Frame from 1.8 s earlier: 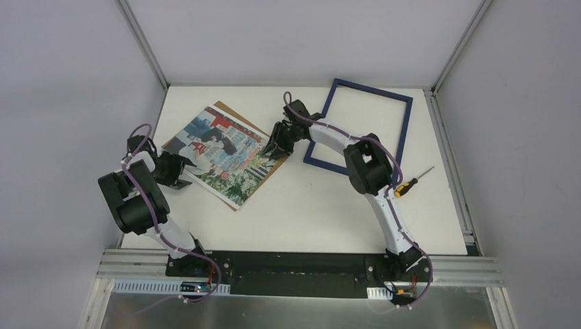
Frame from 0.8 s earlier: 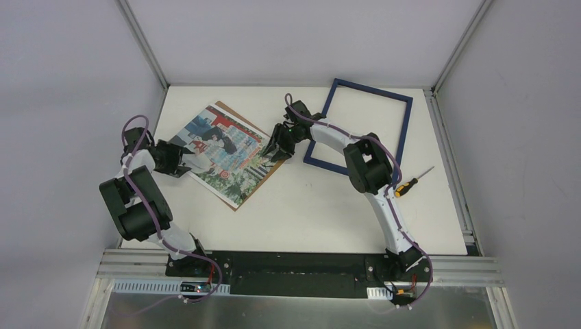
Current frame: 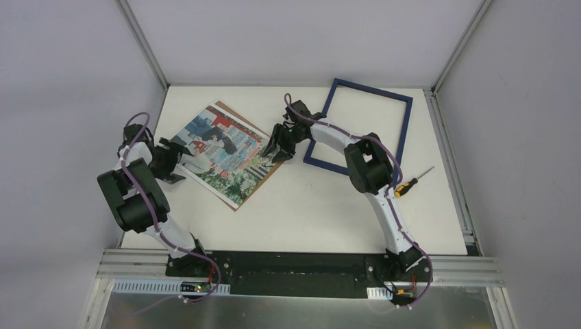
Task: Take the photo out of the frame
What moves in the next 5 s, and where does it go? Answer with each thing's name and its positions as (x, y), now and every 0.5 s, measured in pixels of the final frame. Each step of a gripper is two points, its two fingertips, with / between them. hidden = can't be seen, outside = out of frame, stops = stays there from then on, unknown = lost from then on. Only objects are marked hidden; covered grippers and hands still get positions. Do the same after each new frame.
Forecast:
robot's left gripper: (183, 176)/(192, 156) (175, 173)/(177, 162) (181, 167)/(181, 162) (182, 163)/(183, 159) (183, 160)/(183, 158) (181, 163)/(181, 162) (177, 168)/(177, 165) (180, 171)/(183, 155) (176, 170)/(179, 153) (177, 164)/(179, 151) (180, 160)/(180, 151)
robot's right gripper: (265, 156)/(273, 162) (265, 156)/(274, 162) (267, 155)/(275, 161) (267, 155)/(275, 161) (265, 155)/(273, 161) (265, 155)/(273, 161) (277, 162)/(290, 167) (269, 148)/(277, 151) stops

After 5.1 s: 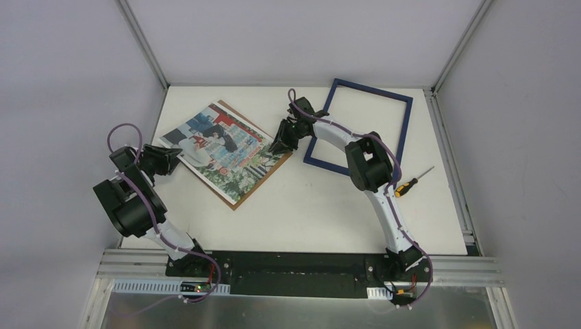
colourful printed photo: (223, 152) (223, 150) (223, 148) (223, 147) (224, 150) (226, 153) (227, 154) (227, 154) (227, 154) (229, 158) (233, 165)
robot's left gripper: (178, 156)/(179, 148) (183, 152)/(183, 148) (188, 153)/(188, 152) (187, 152)/(187, 151) (190, 161)/(190, 160) (190, 164)/(190, 163) (191, 168)/(191, 167) (191, 168)/(192, 168) (192, 169)/(192, 168) (190, 175)/(192, 163) (188, 178)/(191, 162)
robot's right gripper: (270, 152)/(274, 154) (270, 152)/(274, 154) (270, 151)/(274, 154) (267, 154)/(285, 160) (264, 179)/(272, 188) (253, 188)/(257, 195) (256, 190)/(259, 196) (255, 191)/(258, 195) (250, 186)/(250, 187) (251, 191)/(251, 191) (259, 195)/(259, 196)

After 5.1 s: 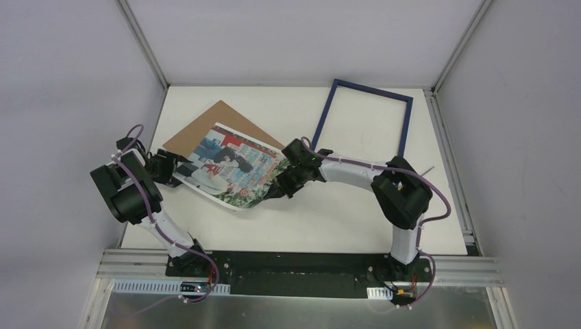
colourful printed photo: (234, 166) (257, 187) (302, 196) (346, 161) (310, 138) (253, 106) (245, 117) (237, 135) (236, 141) stops
robot's left gripper: (188, 178)/(191, 162) (188, 178)/(191, 162) (188, 178)/(191, 161) (200, 171)/(206, 153) (207, 181)/(216, 164) (200, 188)/(212, 173) (207, 201)/(220, 187) (207, 201)/(220, 186) (209, 198)/(221, 183) (224, 192)/(237, 178) (227, 163)/(241, 152)
robot's right gripper: (265, 198)/(265, 199) (289, 203)/(289, 203) (338, 215)/(338, 215) (358, 184)/(358, 184) (282, 117)/(282, 117) (256, 71)/(256, 71) (271, 145)/(271, 145) (261, 168)/(261, 168) (256, 172)/(262, 179) (274, 195)/(297, 202) (358, 185)/(385, 192)

